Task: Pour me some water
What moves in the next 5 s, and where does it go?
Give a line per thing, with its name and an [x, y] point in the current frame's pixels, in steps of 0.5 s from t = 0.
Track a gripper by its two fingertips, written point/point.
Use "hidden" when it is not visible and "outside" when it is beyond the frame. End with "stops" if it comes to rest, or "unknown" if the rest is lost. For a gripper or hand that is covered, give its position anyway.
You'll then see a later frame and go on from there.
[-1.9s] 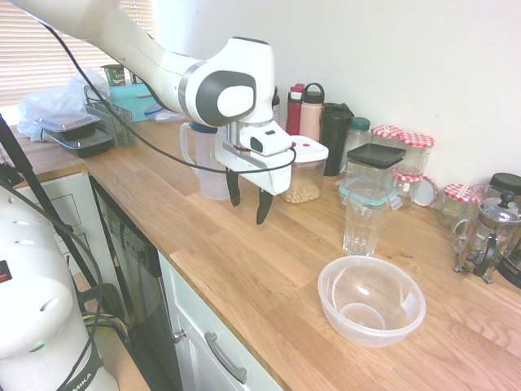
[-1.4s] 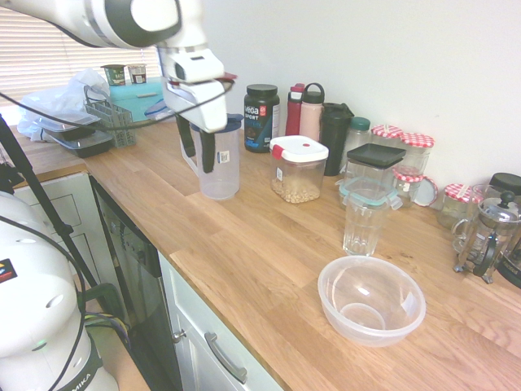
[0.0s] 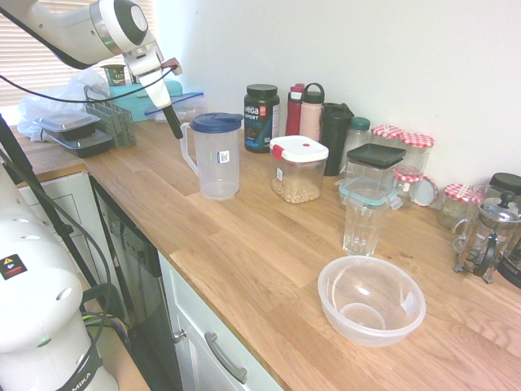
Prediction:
clear plastic pitcher with blue lid: [216, 156] [216, 156] [216, 156] [218, 153] [224, 150] [215, 135] [218, 132] [274, 104] [363, 82] [433, 101] [474, 129]
gripper: [180, 131]/[177, 121] [191, 135]/[188, 125] [193, 138]/[191, 130] [195, 140]/[193, 135] [197, 142]/[197, 141] [193, 129]/[191, 127] [192, 124]/[189, 123] [257, 115]/[251, 115] [364, 71]/[357, 71] outside/[519, 58] outside/[514, 100]

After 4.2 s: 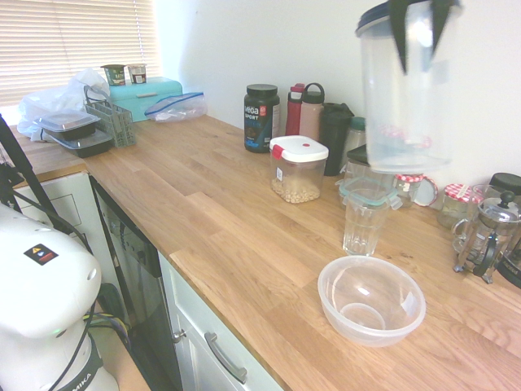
clear plastic pitcher with blue lid: [409, 85] [450, 113] [482, 141] [454, 174] [428, 182] [429, 203] [431, 209] [435, 213] [421, 164] [300, 133] [230, 141]
gripper: [433, 63]/[424, 65] outside [498, 107]/[490, 109] [461, 154]/[454, 157] [425, 143]/[420, 146] [424, 162]/[419, 165] [424, 163]/[419, 166] [427, 169]/[422, 173] [427, 126]/[421, 129] [298, 109]/[291, 111] [210, 128]/[205, 127]

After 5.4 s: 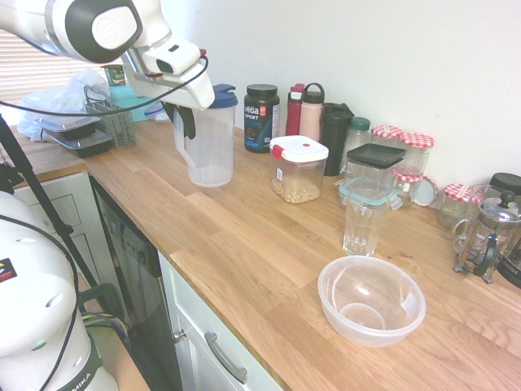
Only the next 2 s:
clear plastic pitcher with blue lid: [208, 134] [208, 147] [217, 159] [221, 161] [220, 162]
gripper: [193, 130]/[190, 129] [193, 147]/[189, 146] [201, 159]/[198, 158] [209, 161]/[199, 158] [202, 151]/[179, 148]

